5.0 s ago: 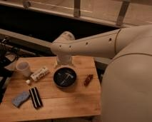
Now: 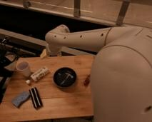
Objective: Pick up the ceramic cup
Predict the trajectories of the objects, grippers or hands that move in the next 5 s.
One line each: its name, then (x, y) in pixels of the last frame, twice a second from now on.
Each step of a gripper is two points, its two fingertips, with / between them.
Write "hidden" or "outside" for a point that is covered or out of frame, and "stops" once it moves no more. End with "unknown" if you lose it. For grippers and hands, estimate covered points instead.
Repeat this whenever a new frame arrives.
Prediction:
robot's right gripper: (43, 59)/(60, 56) (32, 55)/(49, 52) (27, 56)/(44, 53) (24, 59)/(41, 55) (22, 61)/(39, 57) (22, 64)/(38, 60) (23, 66)/(39, 61) (23, 65)/(39, 62) (21, 65)/(36, 62) (26, 66)/(30, 65) (27, 65)/(29, 65)

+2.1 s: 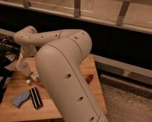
translucent white cup: (24, 69) (24, 69) (24, 69) (24, 69) (24, 69) (23, 70) (24, 69) (22, 69) (21, 68) (20, 67) (20, 66)
robot's right gripper: (22, 62)/(39, 58) (22, 65)/(39, 60) (23, 65)/(39, 61) (23, 66)/(39, 63) (22, 65)/(34, 63) (27, 66)/(29, 66) (27, 64)/(28, 64) (26, 64)/(28, 64) (26, 63)/(27, 63) (24, 62)/(26, 62) (23, 62)/(25, 61)

